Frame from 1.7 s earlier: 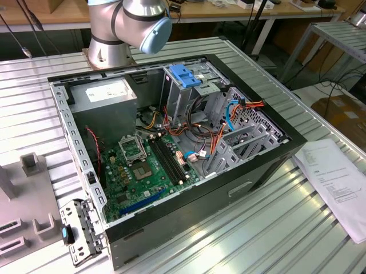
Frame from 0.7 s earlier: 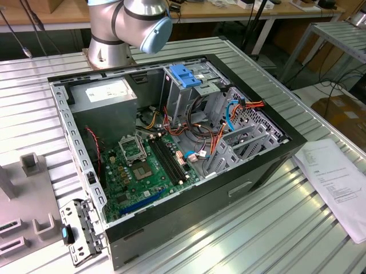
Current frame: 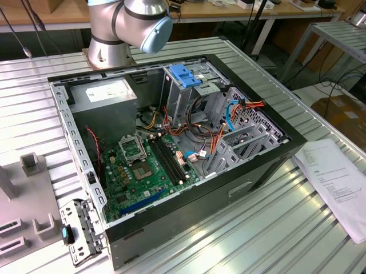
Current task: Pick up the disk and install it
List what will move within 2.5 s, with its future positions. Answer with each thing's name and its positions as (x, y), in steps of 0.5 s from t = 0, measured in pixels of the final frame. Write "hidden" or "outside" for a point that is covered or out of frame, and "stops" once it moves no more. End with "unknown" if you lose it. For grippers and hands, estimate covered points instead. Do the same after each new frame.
hard disk in blue caddy: hidden (1, 93) (2, 89) (5, 83) (6, 77) (8, 71)

